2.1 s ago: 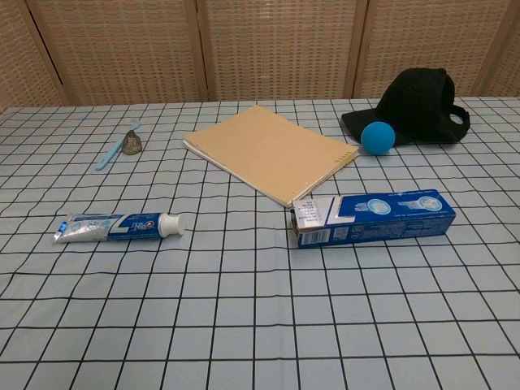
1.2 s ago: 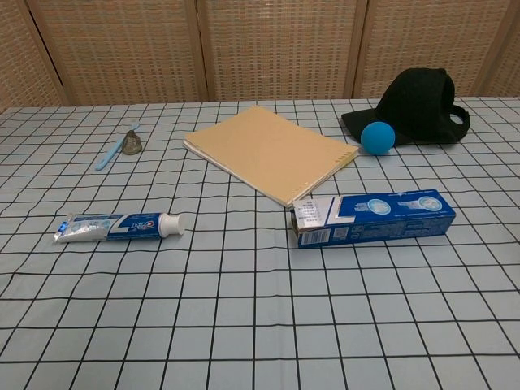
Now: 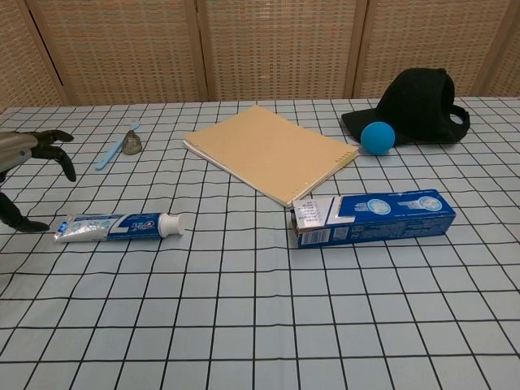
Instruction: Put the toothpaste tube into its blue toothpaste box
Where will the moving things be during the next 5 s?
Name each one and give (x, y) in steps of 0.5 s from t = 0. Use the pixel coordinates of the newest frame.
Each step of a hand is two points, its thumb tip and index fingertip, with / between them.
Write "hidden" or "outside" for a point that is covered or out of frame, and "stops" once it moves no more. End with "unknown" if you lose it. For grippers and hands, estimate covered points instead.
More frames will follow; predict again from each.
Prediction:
blue and silver toothpaste tube: (120, 227) (120, 227) (120, 226) (114, 214) (97, 180) (81, 159) (69, 156) (64, 157) (67, 160) (67, 160) (89, 140)
blue toothpaste box: (373, 219) (373, 219) (373, 219) (373, 219) (373, 219) (373, 219) (373, 219) (373, 219) (372, 222) (373, 228) (341, 203)
left robot hand: (48, 227)/(74, 180) (100, 235)/(118, 200) (110, 239)/(123, 209) (109, 224)/(117, 200) (93, 189)/(99, 166) (77, 168)/(82, 144) (64, 166)/(70, 143) (61, 165)/(66, 144) (63, 168)/(69, 146) (63, 168)/(69, 146) (83, 147)/(92, 125)
right robot hand: outside outside outside outside outside (518, 262)/(475, 192) (457, 255)/(412, 190) (425, 237)/(388, 180) (406, 249)/(376, 193) (393, 250)/(374, 205) (361, 227)/(348, 182)

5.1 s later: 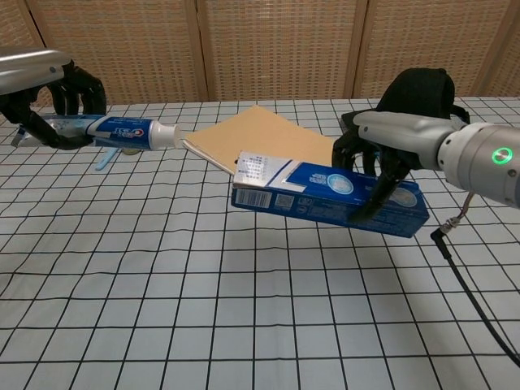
blue and silver toothpaste tube: (97, 132) (106, 92) (120, 79) (115, 75) (120, 84) (142, 82) (162, 71) hidden hidden hidden hidden
blue toothpaste box: (329, 193) (298, 164) (290, 136) (296, 137) (295, 136) (288, 132) (278, 109) (286, 77) (313, 78) (359, 128) (403, 199)
left robot hand: (91, 140)/(101, 117) (101, 98)/(112, 76) (118, 84)/(130, 64) (111, 80)/(124, 61) (116, 90)/(130, 71) (138, 88)/(151, 70) (176, 52)/(191, 37) (206, 11)/(226, 0) outside (149, 52)/(186, 0) (77, 128)/(121, 53)
right robot hand: (350, 219)/(338, 173) (319, 189)/(310, 142) (311, 160)/(302, 115) (314, 161)/(307, 116) (314, 160)/(308, 116) (307, 157)/(303, 113) (294, 141)/(298, 96) (296, 115)/(309, 72) (320, 110)/(335, 70) (370, 157)/(368, 110) (417, 223)/(403, 179)

